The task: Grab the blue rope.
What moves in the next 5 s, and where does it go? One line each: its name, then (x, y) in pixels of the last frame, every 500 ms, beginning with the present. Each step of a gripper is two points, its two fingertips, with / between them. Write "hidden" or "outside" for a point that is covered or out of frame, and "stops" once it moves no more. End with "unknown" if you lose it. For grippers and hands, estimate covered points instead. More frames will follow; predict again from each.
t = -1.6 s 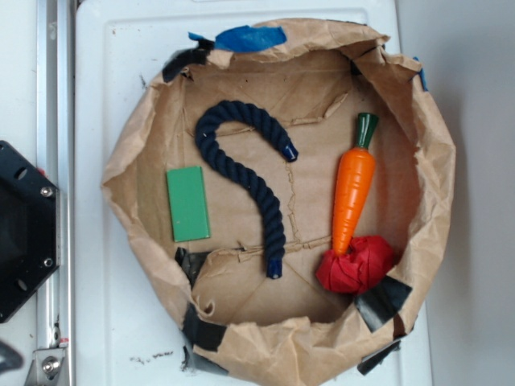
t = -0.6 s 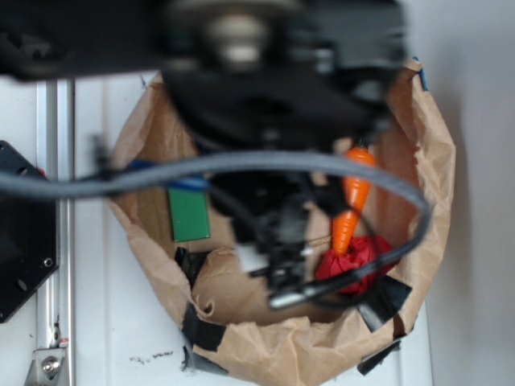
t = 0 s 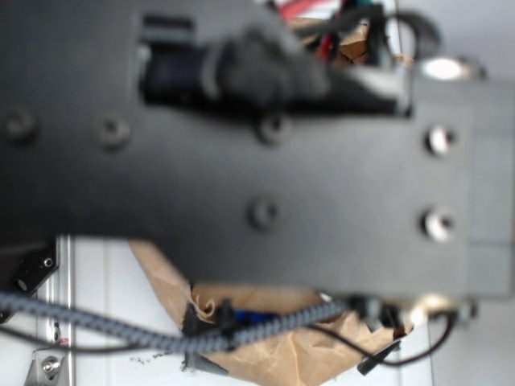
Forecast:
robot's right gripper: (235, 191)/(314, 272) (236, 195)/(316, 275) (266, 212)/(363, 257) (264, 219)/(361, 261) (265, 219)/(362, 261) (276, 225)/(363, 260) (270, 204)/(349, 236) (283, 185)/(353, 216) (259, 206)/(323, 248) (256, 216)/(319, 262) (255, 216)/(318, 262)

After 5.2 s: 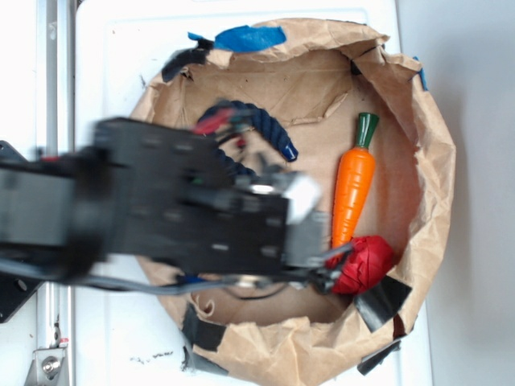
orange toy carrot: (353, 184) (353, 184) (353, 184) (353, 184) (353, 184) (354, 184) (358, 180) (364, 170) stops
red crumpled paper ball: (356, 265) (356, 265) (356, 265) (356, 265) (357, 265) (359, 264) (361, 263) (364, 259) (365, 258) stops
robot's right gripper: (237, 226)/(300, 269) (196, 281)/(264, 315) (188, 295)/(260, 323) (208, 267)/(280, 287) (219, 249)/(289, 268) (245, 230)/(317, 247) (276, 200)/(347, 216) (290, 191)/(358, 211) (278, 199)/(346, 222) (261, 199)/(329, 226) (252, 205)/(322, 235)

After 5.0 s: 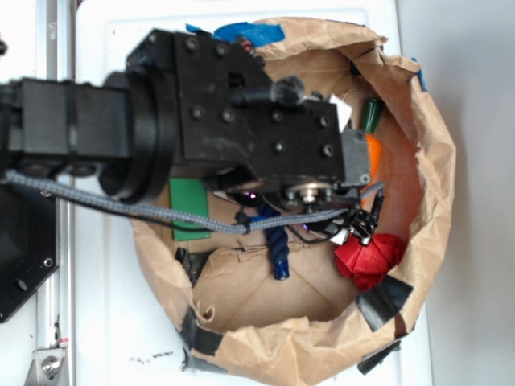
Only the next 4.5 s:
dark blue rope: (249, 178) (249, 178) (249, 178) (249, 178) (248, 179) (247, 181) (244, 179) (241, 170) hidden hidden
robot's right gripper: (252, 205)/(322, 235) (224, 227)/(293, 258) (230, 230)/(297, 258) (232, 241)/(296, 269) (241, 252)/(303, 278) (239, 258)/(300, 284) (238, 258)/(273, 274) (242, 252)/(271, 265) (252, 218)/(281, 239) (251, 152)/(280, 184)

